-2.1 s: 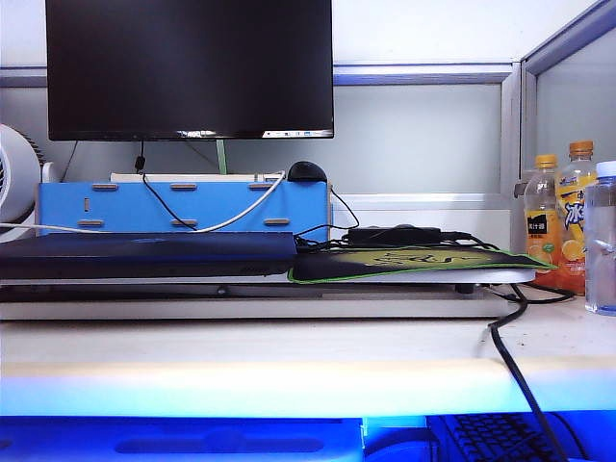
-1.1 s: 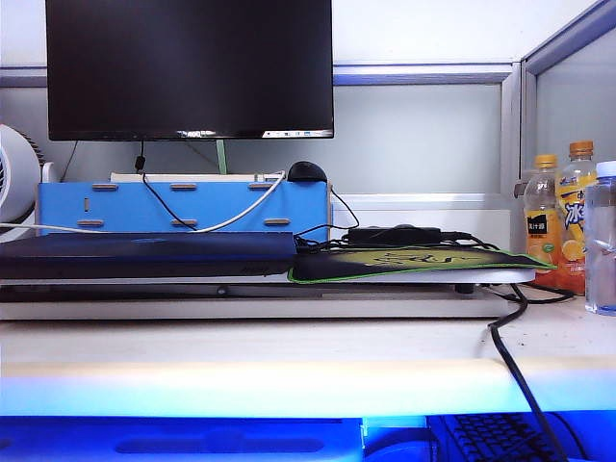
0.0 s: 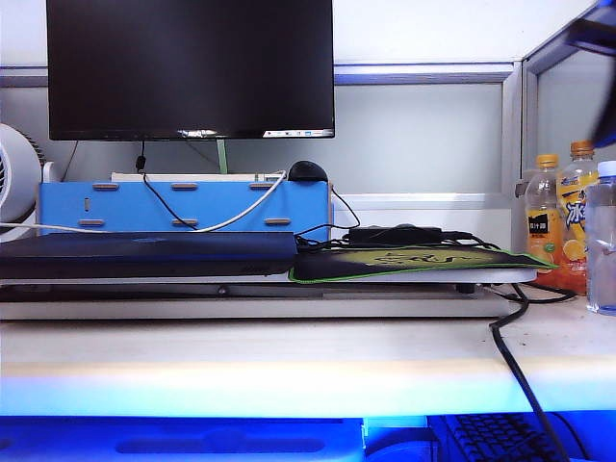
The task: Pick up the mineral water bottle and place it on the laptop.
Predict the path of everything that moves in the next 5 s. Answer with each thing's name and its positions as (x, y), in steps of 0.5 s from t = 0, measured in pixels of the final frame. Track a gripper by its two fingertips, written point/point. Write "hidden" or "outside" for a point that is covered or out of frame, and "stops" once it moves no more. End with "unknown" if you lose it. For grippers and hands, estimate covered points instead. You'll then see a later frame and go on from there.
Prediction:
clear water bottle with white cap: (610, 241) (610, 241) (610, 241) (610, 241) (610, 241) (610, 241) (610, 240) (609, 238) (604, 225) (556, 131) (471, 66)
robot's right gripper: (593, 135)/(595, 136) outside (575, 181)/outside (581, 165)/outside (580, 193)/outside (600, 188)/outside (570, 199)/outside (586, 213)/outside (596, 194)/outside (576, 42)/(603, 37) outside

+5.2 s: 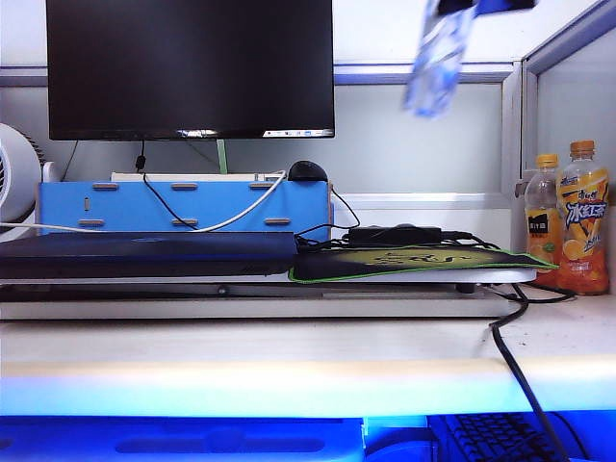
clear water bottle with white cap: (442, 44) (347, 46) (276, 80) (235, 123) (229, 156) (227, 164) (220, 164) (214, 167) stops
robot's right gripper: (438, 9)/(460, 10) (342, 12)/(361, 19) (268, 44)/(288, 52) (221, 93)/(242, 100) (222, 137)/(243, 140) (225, 139)/(247, 141) (196, 134)/(240, 139) (183, 103)/(239, 111) outside outside outside

